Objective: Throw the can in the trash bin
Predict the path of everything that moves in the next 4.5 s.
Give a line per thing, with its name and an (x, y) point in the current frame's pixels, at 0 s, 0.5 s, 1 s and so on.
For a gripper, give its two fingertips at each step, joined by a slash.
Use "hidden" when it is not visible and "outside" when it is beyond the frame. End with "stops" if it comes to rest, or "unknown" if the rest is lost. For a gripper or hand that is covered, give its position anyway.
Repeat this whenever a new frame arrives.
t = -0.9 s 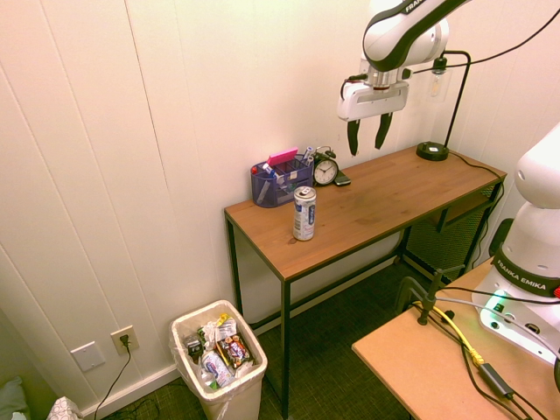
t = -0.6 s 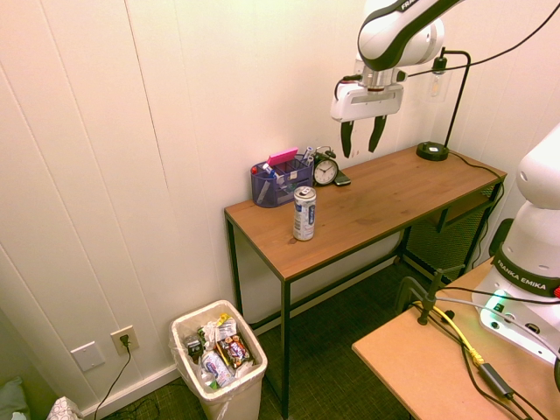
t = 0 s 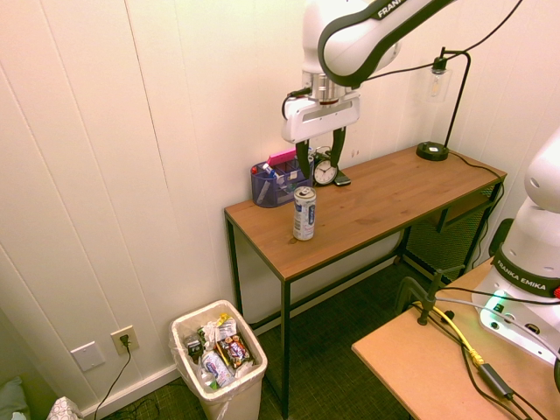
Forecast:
white and blue drink can: (304, 213) (304, 213) (304, 213) (303, 213) (302, 213) (296, 204) (272, 184) (235, 180) (218, 214) (210, 239)
robot gripper: (307, 177)/(333, 167) (296, 204)/(321, 191) (295, 208)/(321, 195) (292, 207)/(318, 196) (292, 206)/(313, 197) (287, 195)/(307, 189) (263, 173)/(285, 167) (223, 171)/(246, 162) (205, 207)/(226, 196) (196, 231)/(217, 220)

